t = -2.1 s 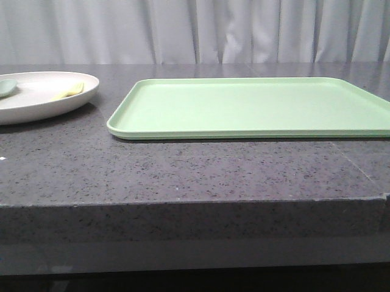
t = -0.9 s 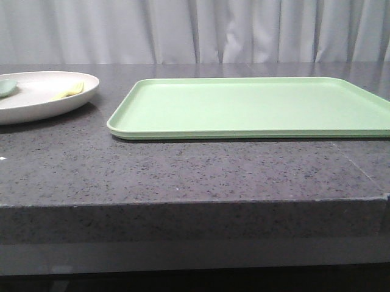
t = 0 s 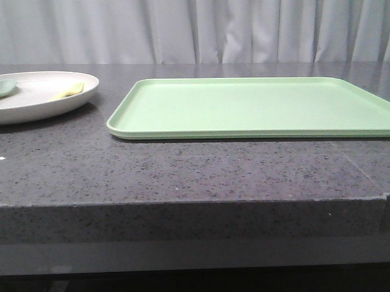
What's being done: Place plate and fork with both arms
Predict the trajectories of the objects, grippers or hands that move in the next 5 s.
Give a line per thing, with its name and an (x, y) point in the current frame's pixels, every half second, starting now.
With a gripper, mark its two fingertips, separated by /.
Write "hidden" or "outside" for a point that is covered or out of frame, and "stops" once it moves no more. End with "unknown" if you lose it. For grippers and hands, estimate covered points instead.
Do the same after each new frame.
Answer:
pale pink plate: (19, 97) (19, 97) (19, 97) (19, 97) (19, 97) (19, 97) (19, 97) (19, 97) (20, 97) (58, 82) (148, 49)
yellow fork: (60, 96) (60, 96) (60, 96) (60, 96) (60, 96) (60, 96) (60, 96) (60, 96) (61, 95) (98, 81) (187, 50)
grey-green spoon: (3, 89) (3, 89) (3, 89) (3, 89) (3, 89) (3, 89) (3, 89) (3, 89) (3, 88) (36, 75) (115, 46)
robot's left gripper: outside outside outside outside outside outside outside outside outside outside (72, 61)/(74, 60)

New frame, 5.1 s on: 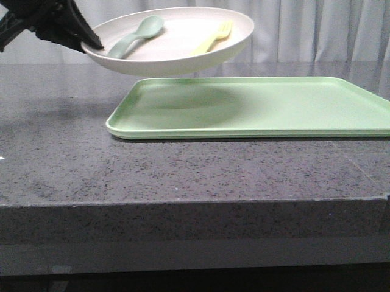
pale pink plate: (168, 41) (215, 73) (232, 87) (233, 93) stops
yellow fork: (207, 43) (249, 74) (265, 90) (266, 96) (265, 99) stops
grey-green spoon: (133, 40) (176, 72) (192, 86) (194, 90) stops
robot's left gripper: (93, 55)/(95, 54) (147, 87)/(149, 86) (166, 103)/(167, 102) (164, 105)/(166, 103) (155, 109)/(177, 94) (114, 15)/outside outside outside outside outside outside
robot's right gripper: outside outside outside outside outside outside outside (334, 10)/(374, 11) (279, 73)/(316, 72) (262, 90)/(297, 89) (261, 102)/(295, 101)

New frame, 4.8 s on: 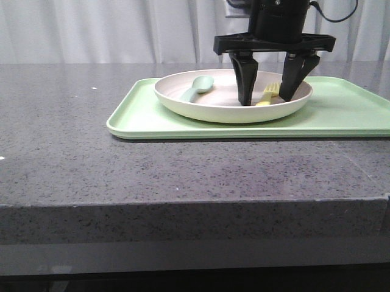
yellow fork: (265, 99) (265, 99) (269, 99) (269, 97) (297, 56) (325, 16) (351, 38) (368, 92) (357, 110) stops
robot's right gripper: (261, 102)/(295, 101) (265, 102)/(290, 101) (271, 102)/(285, 101) (272, 101)/(283, 101) (275, 101)/(281, 101) (294, 41)/(301, 41) outside (378, 104)/(386, 105) (367, 111)/(389, 112) outside outside

